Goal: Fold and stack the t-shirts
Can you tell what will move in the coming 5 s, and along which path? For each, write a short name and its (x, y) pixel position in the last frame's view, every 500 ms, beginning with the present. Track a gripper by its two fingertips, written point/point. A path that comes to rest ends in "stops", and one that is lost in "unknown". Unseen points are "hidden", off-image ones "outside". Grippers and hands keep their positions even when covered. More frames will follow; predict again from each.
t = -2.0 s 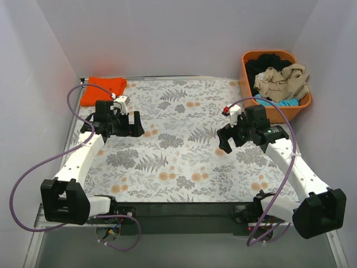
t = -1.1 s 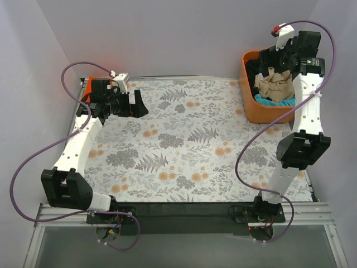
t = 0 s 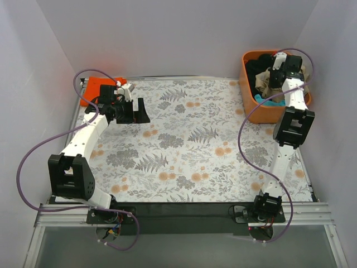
tan t-shirt: (282, 83) (288, 76) (229, 89) (212, 116) (209, 98) (198, 88) (181, 102) (169, 121) (180, 139) (180, 153) (179, 153)
robot's left gripper: (133, 121)/(150, 120) (133, 113)/(150, 113) (114, 96)/(130, 92) (118, 96)/(133, 94) (160, 117)/(171, 125) (177, 74)/(178, 75) (155, 42)/(156, 44) (155, 76)/(157, 78) (157, 122)/(163, 128) (152, 135)/(162, 144) (173, 131)/(184, 135)
robot's right gripper: (270, 84)/(271, 84) (287, 41)/(289, 40) (212, 51)/(213, 50) (196, 72)/(197, 70) (186, 63)/(187, 62) (181, 38)/(182, 37) (186, 13)/(187, 11) (179, 45)/(180, 43) (189, 104)/(190, 102) (198, 130)/(209, 116) (208, 140)/(217, 133)

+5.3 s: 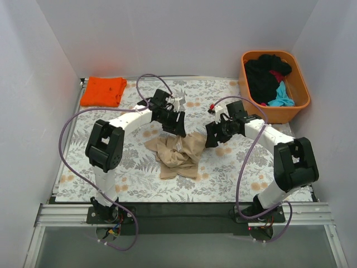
tan t-shirt: (178, 153) (175, 145) (160, 142) (164, 111) (168, 89) (173, 128) (173, 135) (172, 141) (172, 144) stops
robot's left gripper: (179, 134)/(185, 135) (155, 115)/(157, 115) (135, 103)/(137, 103) (131, 99)/(133, 99) (119, 58)/(121, 58) (124, 109)/(125, 110) (124, 160)/(127, 163) (128, 135)/(133, 139) (137, 135)/(143, 138) stops
robot's right gripper: (206, 145)/(215, 140) (202, 141)/(211, 135) (191, 148)/(197, 142) (194, 134)/(195, 134) (215, 69)/(216, 69) (214, 117)/(215, 116) (213, 167)/(216, 156) (221, 147)/(225, 140) (220, 146)/(225, 137) (214, 143)/(217, 137) (211, 140)/(213, 137)

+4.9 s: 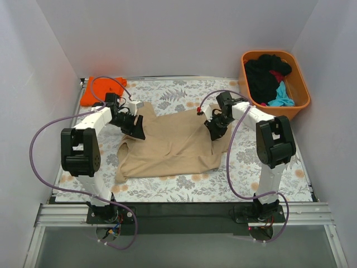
tan t-shirt: (172, 144) (172, 144) (172, 144) (172, 144) (172, 144) (172, 143) (172, 143) (173, 143) (172, 126) (171, 92) (164, 101)
robot's left gripper: (139, 136)/(145, 138) (137, 135)/(144, 137) (138, 136)/(142, 137) (139, 136)/(142, 137) (142, 136)/(143, 136) (141, 133)/(144, 133) (141, 132)/(144, 133) (142, 134)/(143, 134) (132, 97)/(133, 97) (103, 53)/(105, 54) (45, 37)/(49, 38)
robot's right gripper: (212, 140)/(213, 138) (213, 141)/(213, 140) (215, 140)/(216, 138) (212, 143)/(215, 137) (214, 140)/(214, 140) (218, 136)/(218, 136) (218, 137)/(219, 137) (219, 137)/(219, 137) (226, 111)/(226, 110) (252, 61)/(253, 60) (291, 59)/(293, 58)

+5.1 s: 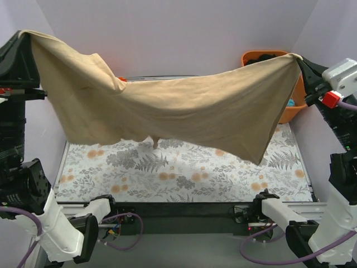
tan t-shirt: (163, 103) (161, 130) (168, 137) (169, 130) (169, 134) (170, 142) stops
robot's left gripper: (20, 27)/(25, 28) (74, 30)/(77, 30) (112, 76)/(114, 76) (124, 85)/(125, 84) (124, 91)/(125, 91) (128, 138)/(129, 139) (126, 115)/(131, 117) (141, 117)/(147, 119) (139, 112)/(145, 115) (140, 113)/(146, 115) (144, 117)/(146, 117)
robot's right gripper: (297, 55)/(300, 53) (248, 53)/(250, 52) (228, 86)/(229, 85) (227, 86)/(228, 86) (232, 94)/(233, 93) (232, 119)/(233, 118) (232, 115)/(237, 108) (226, 117)/(231, 110) (225, 121)/(228, 114) stops

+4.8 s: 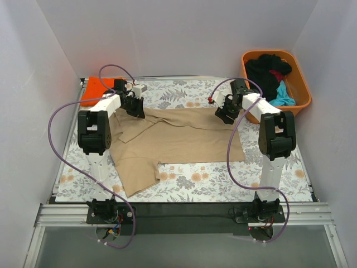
robot's left gripper: (144, 117)/(146, 118) (142, 116)/(143, 117) (139, 133)/(145, 137) (117, 124)/(123, 123) (118, 121)/(124, 119) (118, 121)/(119, 120) (108, 118)/(113, 117) (115, 125)/(122, 123) (123, 124)/(129, 123) (110, 123)/(116, 122) (128, 127)/(133, 129)
robot's right gripper: (225, 123)/(229, 113) (228, 124)/(231, 117) (229, 125)/(232, 118) (227, 123)/(230, 117) (226, 124)/(228, 119) (225, 126)/(228, 121) (225, 126)/(228, 121) (227, 133)/(229, 128) (230, 147)/(232, 142) (228, 144)/(230, 139) (224, 138)/(226, 133)

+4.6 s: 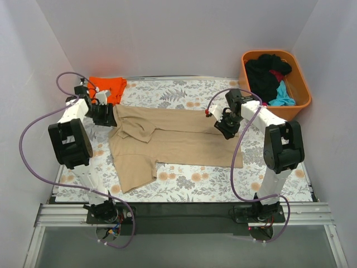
robot's left gripper: (111, 125)/(117, 125) (141, 132)/(145, 135) (144, 138)/(148, 142) (146, 140)/(148, 141) (152, 142)/(154, 143) (140, 136)/(145, 142) (125, 177)/(127, 186) (125, 185)/(125, 191) (123, 188)/(123, 194) (124, 188)/(124, 195) (126, 187)/(126, 195)
robot's right gripper: (226, 139)/(228, 134) (224, 138)/(226, 133) (224, 139)/(226, 135) (224, 139)/(226, 135) (224, 139)/(226, 135) (228, 146)/(230, 141) (232, 166)/(234, 157) (235, 161)/(238, 153) (236, 161)/(237, 155) (238, 170)/(240, 163) (240, 164)/(240, 163)

